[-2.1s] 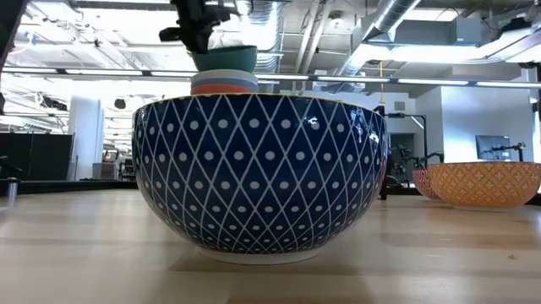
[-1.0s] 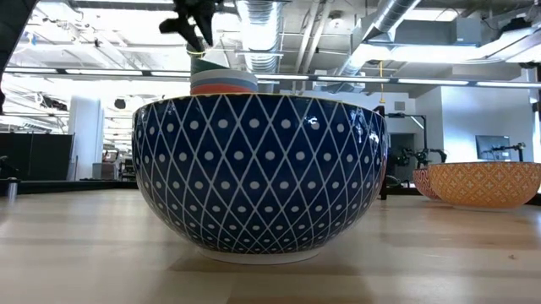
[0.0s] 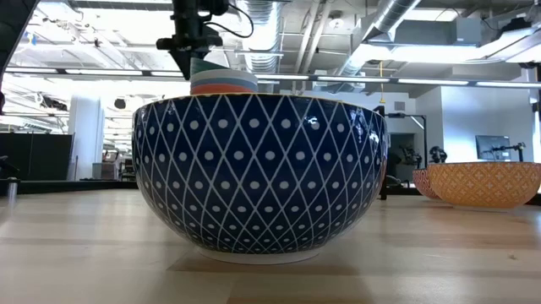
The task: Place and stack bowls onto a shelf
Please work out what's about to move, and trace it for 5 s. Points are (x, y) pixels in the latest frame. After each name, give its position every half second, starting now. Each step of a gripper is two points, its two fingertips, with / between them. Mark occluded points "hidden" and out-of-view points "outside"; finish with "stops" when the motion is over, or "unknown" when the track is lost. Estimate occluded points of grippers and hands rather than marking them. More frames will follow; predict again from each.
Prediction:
robot's left gripper: (189, 81)/(196, 81) (178, 85)/(184, 87) (170, 87)/(175, 89) (172, 81)/(176, 83) (202, 13)/(205, 11) (211, 62)/(211, 62) (212, 100)/(212, 100) (216, 106)/(216, 106) (222, 89)/(223, 88) (214, 40)/(215, 40) (229, 2)/(230, 1)

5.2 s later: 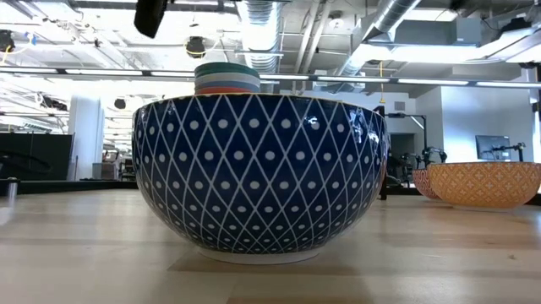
orange patterned bowl: (485, 186) (485, 186) (485, 186) (485, 186) (444, 183) (402, 171) (362, 152) (363, 150) (353, 127) (357, 104) (349, 84)
robot's left gripper: outside (273, 10)/(273, 9) (276, 43)/(283, 29) (275, 73)/(286, 59) (278, 83)/(289, 70) (280, 88)/(291, 76) (299, 123)/(312, 113) (314, 112)/(328, 102) (310, 116)/(322, 109) (322, 106)/(322, 105) (320, 76)/(320, 76)
robot's right gripper: outside/(453, 12) (495, 114)/(498, 120) (502, 151)/(517, 149) (501, 182)/(520, 179) (471, 180)/(473, 180) (401, 162)/(404, 163) (369, 146)/(371, 147) (372, 139)/(374, 140) (364, 112)/(366, 112) (367, 95)/(369, 95) (376, 59)/(379, 61)

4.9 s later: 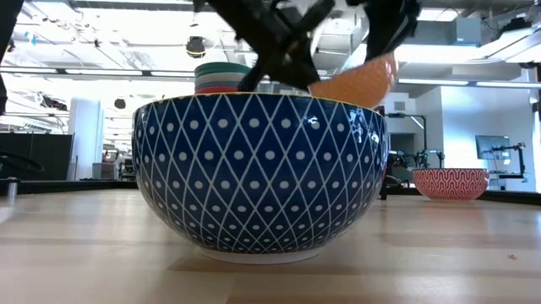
orange patterned bowl: (355, 86) (324, 77) (307, 75) (314, 89) (320, 100) (318, 101) (316, 102) (314, 103) stops
robot's left gripper: (322, 90)/(322, 90) (295, 58)/(295, 58) (293, 65)/(293, 65) (289, 84)/(289, 84) (296, 101)/(296, 101) (296, 93)/(296, 93) (295, 97)/(295, 97) (295, 98)/(296, 98) (291, 95)/(298, 93) (290, 48)/(298, 45) (258, 16)/(265, 13)
robot's right gripper: (372, 73)/(375, 75) outside outside outside outside outside outside outside outside (354, 31)/(358, 36) (318, 95)/(321, 98)

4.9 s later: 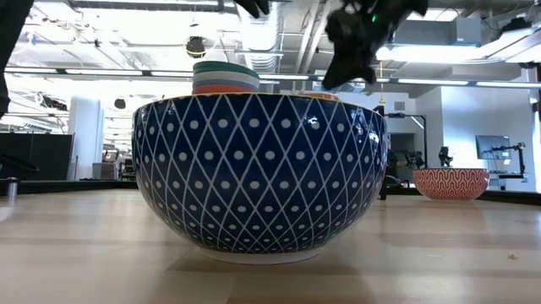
robot's left gripper: (261, 18)/(268, 15) (239, 17)/(246, 15) (232, 19)/(240, 17) (232, 16)/(241, 14) (261, 15)/(271, 11) outside outside outside outside outside outside
robot's right gripper: (322, 84)/(324, 88) (309, 113)/(311, 116) (313, 109)/(315, 111) (312, 105)/(314, 108) (343, 49)/(344, 54) (430, 31)/(431, 39) (499, 97)/(507, 102) (471, 129)/(491, 131) (455, 106)/(468, 116) (406, 67)/(415, 95) (322, 109)/(337, 137)

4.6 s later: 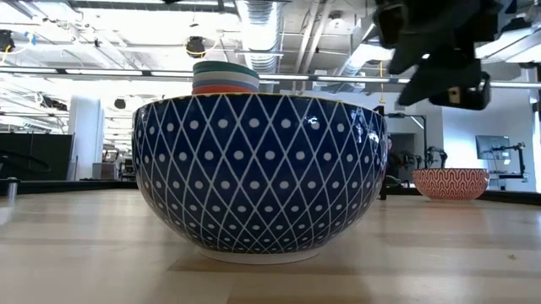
navy patterned bowl: (260, 176) (261, 176) (272, 172) (299, 157) (323, 72) (343, 10) (325, 5) (328, 1) (323, 26) (314, 58) (307, 82)
robot's left gripper: outside outside outside outside (232, 5)/outside (256, 26)/(273, 0) (275, 34)/(277, 33) (302, 31)/(302, 31) (293, 36)/(293, 36) (288, 74)/(288, 74) (297, 80)/(297, 80)
robot's right gripper: (393, 72)/(402, 103) (324, 134)/(339, 155) (319, 145)/(327, 157) (332, 175)/(335, 179) (347, 116)/(349, 118) (354, 26)/(355, 28) (349, 1)/(351, 4) outside outside outside outside/(393, 5)

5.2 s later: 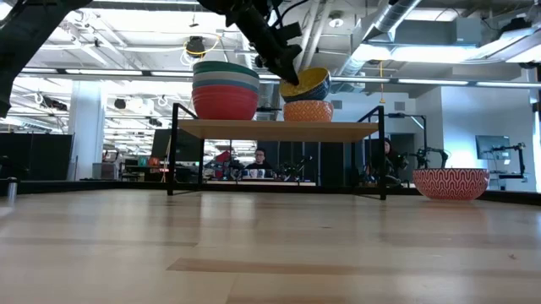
navy patterned bowl: (305, 87) (305, 91) (304, 97) stops
robot's left gripper: (297, 83)/(297, 83) (298, 87)/(299, 87) (296, 87)/(298, 87) (282, 54)/(288, 53) (258, 21)/(264, 17) outside outside outside outside outside outside
robot's right gripper: outside/(392, 6) outside/(392, 6) outside/(389, 6) (347, 31)/(356, 37) (314, 66)/(321, 71) (321, 64)/(323, 69) (314, 81)/(316, 85) (328, 55)/(330, 60) (387, 76)/(392, 84) (487, 69)/(490, 88) outside

